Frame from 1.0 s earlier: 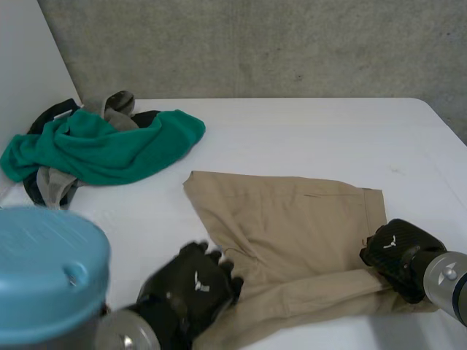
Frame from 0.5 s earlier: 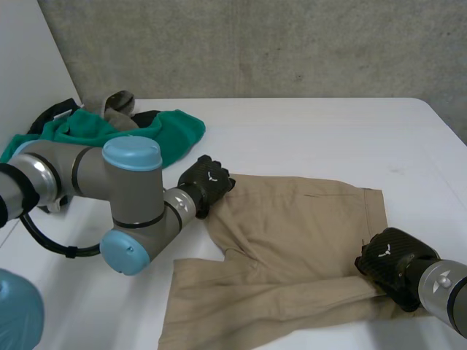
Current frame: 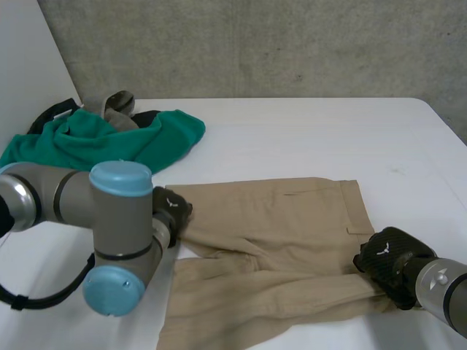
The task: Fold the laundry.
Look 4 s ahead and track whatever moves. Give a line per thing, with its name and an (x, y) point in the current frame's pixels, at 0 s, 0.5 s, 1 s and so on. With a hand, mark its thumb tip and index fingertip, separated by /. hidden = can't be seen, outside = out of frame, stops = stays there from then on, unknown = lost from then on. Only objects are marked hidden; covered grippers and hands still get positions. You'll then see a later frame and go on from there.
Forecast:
tan shorts: (263, 257) (262, 257) (261, 257) (271, 240) (288, 62) (266, 156) (271, 249) (268, 265) (268, 265)
left robot hand: (178, 230)/(190, 211) (190, 252)/(211, 212) (207, 310)/(233, 254) (205, 254)/(224, 212) outside (198, 203)/(209, 180) (179, 327)/(194, 308) (191, 214)/(235, 156) (247, 198)/(277, 166)
right robot hand: (381, 286)/(358, 262) (380, 279)/(357, 255) (379, 271)/(356, 246) (372, 232)/(352, 208) outside (336, 180)/(325, 157) (367, 314)/(340, 284) (369, 327)/(339, 296) (362, 324)/(331, 295)

